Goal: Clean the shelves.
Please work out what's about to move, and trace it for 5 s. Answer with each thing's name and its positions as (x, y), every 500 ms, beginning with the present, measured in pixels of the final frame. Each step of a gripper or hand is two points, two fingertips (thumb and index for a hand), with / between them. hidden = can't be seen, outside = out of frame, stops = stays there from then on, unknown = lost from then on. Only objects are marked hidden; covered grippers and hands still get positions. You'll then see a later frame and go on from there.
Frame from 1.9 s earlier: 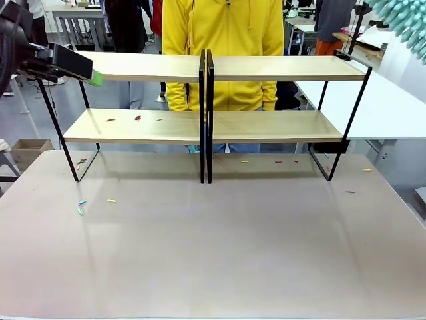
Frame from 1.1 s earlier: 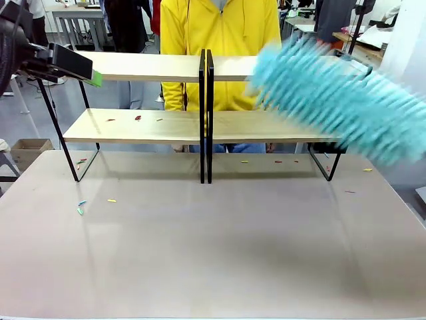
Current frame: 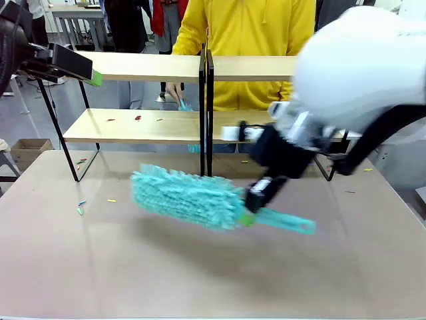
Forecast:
turquoise microfiber duster: (210, 203) (188, 193) (173, 161) (185, 146) (185, 136) (181, 129) (171, 122) (158, 126) (146, 126) (129, 124) (118, 132)
turquoise microfiber duster: (190, 127) (202, 110) (214, 137) hidden hidden (308, 141) (304, 139) (270, 133) hidden hidden hidden
small yellow scrap: (244, 161) hidden hidden hidden hidden hidden hidden hidden (319, 157) stops
hand on the left: (181, 99)/(179, 105) (195, 86)/(192, 91) (221, 88)/(218, 94) outside outside outside outside outside outside (194, 147)/(190, 153) (193, 148)/(189, 153)
robot's right gripper: (252, 222)/(249, 224) (228, 221)/(224, 223) (199, 188)/(194, 189) (203, 179)/(198, 180) (195, 153)/(190, 153) (195, 154)/(190, 154) (177, 145)/(172, 145) (161, 154)/(156, 154) (148, 154)/(143, 154) (139, 149)/(135, 149) (136, 152)/(132, 154)

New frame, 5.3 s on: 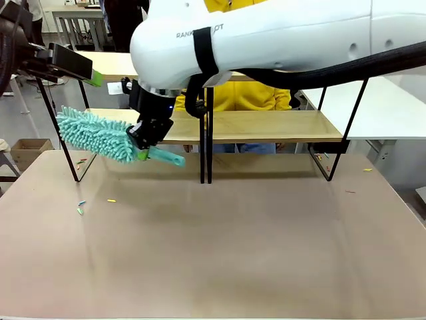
turquoise microfiber duster: (112, 139) (131, 153) (177, 170) (213, 178) (236, 159) (274, 123) hidden hidden hidden hidden (302, 225)
robot's left gripper: (100, 81)/(60, 76) (100, 81)/(60, 76) (100, 80)/(60, 76) (100, 80)/(60, 76) (100, 80)/(60, 76) (100, 80)/(60, 75) (100, 80)/(60, 76) (100, 80)/(60, 76) (100, 80)/(60, 76) (116, 103)/(84, 102) (34, 135)/(45, 158)
robot's right gripper: (147, 157)/(143, 158) (167, 164)/(164, 165) (213, 183)/(210, 183) (265, 195)/(263, 194) (262, 188)/(260, 187) (408, 116)/(410, 113) outside outside outside outside (371, 270)/(373, 272)

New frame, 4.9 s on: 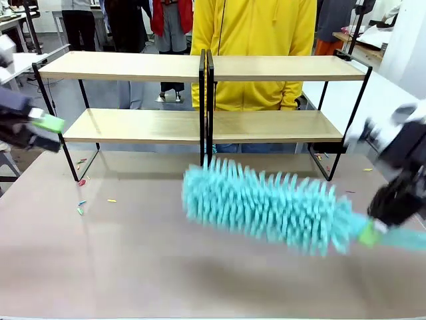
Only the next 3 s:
turquoise microfiber duster: (301, 215) (308, 262) (287, 231) (284, 237) (281, 242) stops
turquoise microfiber duster: (211, 130) (212, 130) (213, 130) (221, 132) (229, 134) (235, 135) (240, 136)
hand on the right: outside outside outside outside (277, 141)/(276, 145) (269, 131)/(268, 137) (259, 119)/(258, 126)
robot's left gripper: (57, 131)/(58, 150) (34, 163)/(45, 188) (16, 149)/(31, 175) stops
robot's right gripper: (364, 246)/(366, 247) (367, 275)/(368, 276) (335, 247)/(336, 248) (337, 235)/(340, 240) (357, 195)/(356, 197) (391, 201)/(402, 170) (387, 206)/(398, 177)

